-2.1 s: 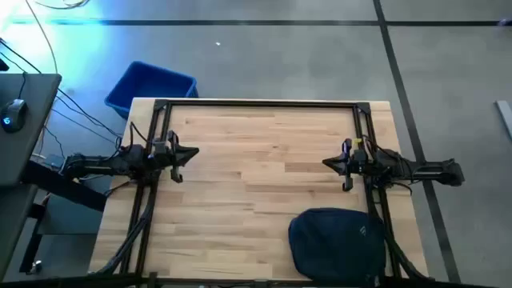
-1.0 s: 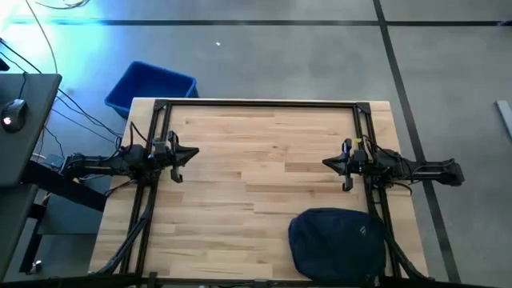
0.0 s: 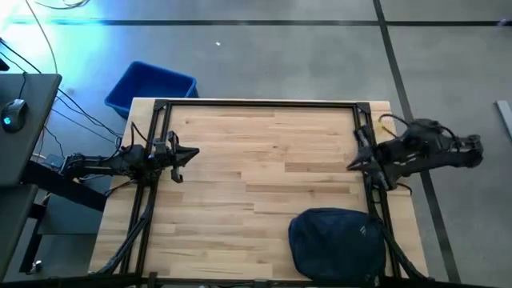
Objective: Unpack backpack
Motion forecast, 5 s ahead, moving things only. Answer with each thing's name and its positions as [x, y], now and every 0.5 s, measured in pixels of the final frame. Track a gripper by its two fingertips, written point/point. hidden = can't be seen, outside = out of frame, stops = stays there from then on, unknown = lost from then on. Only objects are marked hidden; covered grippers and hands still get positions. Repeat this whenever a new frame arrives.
dark blue zippered bag: [337, 246] [337, 246] [337, 246] [337, 245] [336, 243] [324, 250] [325, 246] [325, 242] [297, 222] [268, 202] [272, 187]
robot's left gripper: [199, 151]/[199, 151] [199, 151]/[199, 151] [202, 155]/[202, 155] [204, 160]/[204, 160] [204, 163]/[204, 163] stops
robot's right gripper: [343, 172]/[343, 172] [329, 222]/[327, 220] [332, 238]/[328, 223] [326, 283]/[319, 269] [309, 279]/[308, 269] outside/[298, 278] outside/[294, 272] [298, 257]/[298, 256] [266, 220]/[266, 220] [252, 185]/[252, 185] [274, 173]/[274, 173]

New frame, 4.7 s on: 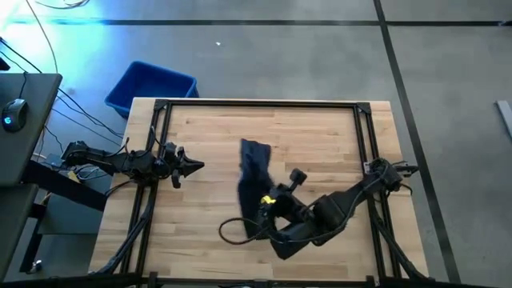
dark blue zippered bag: [268, 200] [274, 178] [267, 165] [261, 162] [261, 162] [261, 162] [260, 168] [259, 174] [259, 174] [259, 174] [259, 180]
robot's left gripper: [204, 165]/[204, 165] [204, 165]/[204, 165] [204, 166]/[204, 166] [204, 166]/[204, 166] [204, 166]/[204, 166] [204, 167]/[204, 167] [204, 164]/[204, 164] [203, 161]/[203, 161] [199, 146]/[199, 146] [200, 141]/[200, 141] [212, 161]/[212, 161]
robot's right gripper: [261, 181]/[261, 181] [263, 167]/[263, 167] [232, 146]/[233, 146] [221, 160]/[224, 152] [270, 205]/[268, 195] [282, 188]/[278, 180] [258, 200]/[258, 199] [249, 197]/[246, 187] [288, 196]/[279, 185] [277, 195]/[268, 185] [286, 207]/[281, 201]

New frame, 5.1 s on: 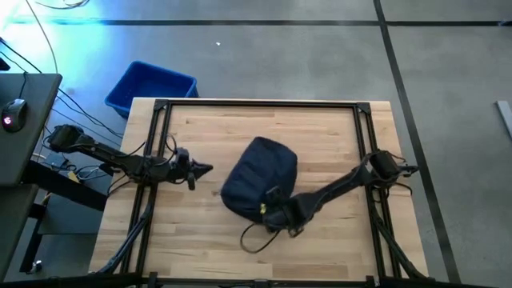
dark blue zippered bag: [259, 181] [258, 212] [258, 213] [259, 215] [260, 220] [258, 221] [257, 218] [255, 216] [254, 213] stops
robot's left gripper: [213, 169]/[213, 169] [210, 180]/[210, 180] [216, 179]/[217, 182] [228, 180]/[231, 185] [239, 188]/[239, 189] [234, 183]/[234, 183] [230, 180]/[230, 180] stops
robot's right gripper: [279, 215]/[275, 209] [239, 225]/[238, 219] [240, 192]/[241, 181] [245, 189]/[246, 179] [245, 186]/[246, 177] [241, 196]/[241, 187] [235, 186]/[237, 177] [230, 184]/[231, 176] [233, 183]/[233, 182] [232, 192]/[231, 186] [234, 191]/[233, 185]

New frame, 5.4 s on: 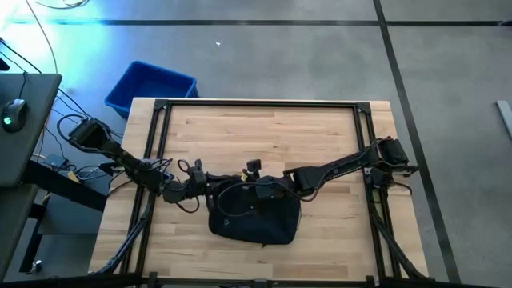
robot's right gripper: [237, 190]/[236, 185] [234, 193]/[233, 187] [240, 178]/[240, 178] [241, 198]/[241, 198] [237, 199]/[236, 189] [235, 189]/[235, 186] [240, 182]/[240, 182] [278, 177]/[278, 177] [295, 195]/[295, 195] [264, 180]/[264, 174] [258, 188]/[254, 180]

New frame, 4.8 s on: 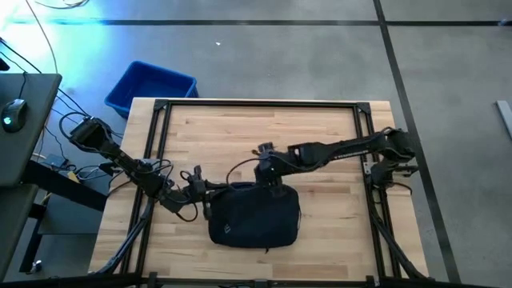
dark blue zippered bag: [254, 214] [254, 216] [252, 210] [249, 206] [237, 208] [236, 207] [236, 206] [237, 206] [240, 206] [247, 200] [247, 196]
robot's left gripper: [227, 188]/[227, 188] [227, 188]/[227, 188] [224, 184]/[224, 184] [220, 177]/[220, 177] [219, 172]/[220, 173] [230, 190]/[231, 199] [271, 199]/[268, 207] [278, 195]/[273, 204] [278, 195]/[278, 196] [266, 174]/[266, 174] [258, 166]/[258, 166]
robot's right gripper: [259, 179]/[257, 170] [252, 192]/[249, 187] [271, 174]/[271, 174] [301, 189]/[301, 189] [289, 213]/[289, 213] [287, 203]/[287, 203] [287, 207]/[287, 207] [288, 211]/[288, 211] [288, 212]/[288, 212] stops

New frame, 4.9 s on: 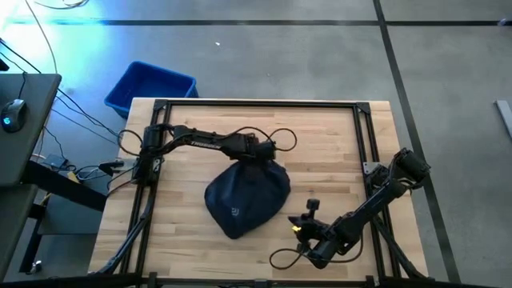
robot's left gripper: [255, 160]/[255, 160] [261, 187]/[261, 187] [254, 209]/[254, 209] [246, 209]/[246, 209] [265, 205]/[265, 206] [286, 193]/[280, 203] [287, 195]/[284, 201] [278, 180]/[278, 180] [272, 162]/[272, 162] [261, 139]/[261, 139] [262, 171]/[262, 171]
robot's right gripper: [289, 217]/[289, 217] [296, 199]/[296, 199] [293, 171]/[291, 163] [285, 177]/[284, 172] [292, 193]/[292, 193] [290, 201]/[290, 201] [288, 205]/[288, 205] [289, 210]/[289, 210] [278, 211]/[278, 211] [263, 226]/[263, 226] [265, 217]/[265, 217]

